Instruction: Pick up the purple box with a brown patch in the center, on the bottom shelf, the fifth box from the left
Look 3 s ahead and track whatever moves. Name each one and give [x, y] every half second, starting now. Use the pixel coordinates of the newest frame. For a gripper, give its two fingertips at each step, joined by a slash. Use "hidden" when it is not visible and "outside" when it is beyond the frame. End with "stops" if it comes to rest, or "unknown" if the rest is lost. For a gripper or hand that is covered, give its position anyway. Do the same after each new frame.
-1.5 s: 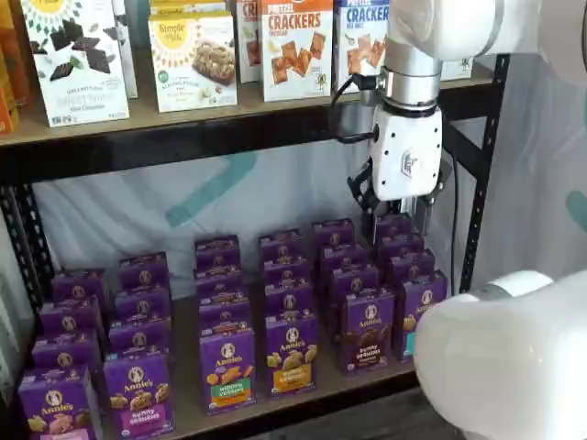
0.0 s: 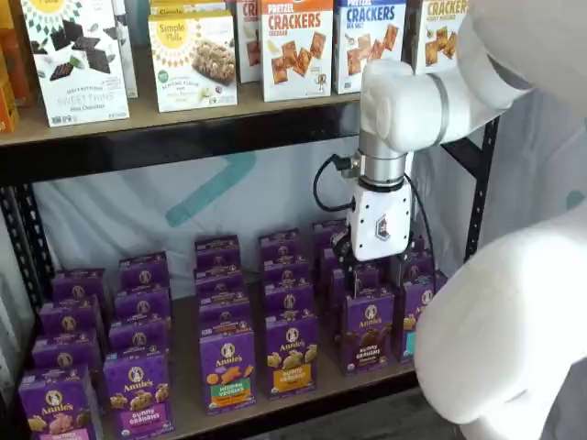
white robot gripper with black fingers: [355, 297]/[400, 288] [355, 304]/[398, 295] [355, 312]/[396, 302] [356, 313]/[395, 305] [357, 312]/[395, 304] [355, 306]/[391, 298] [353, 302]/[387, 294]

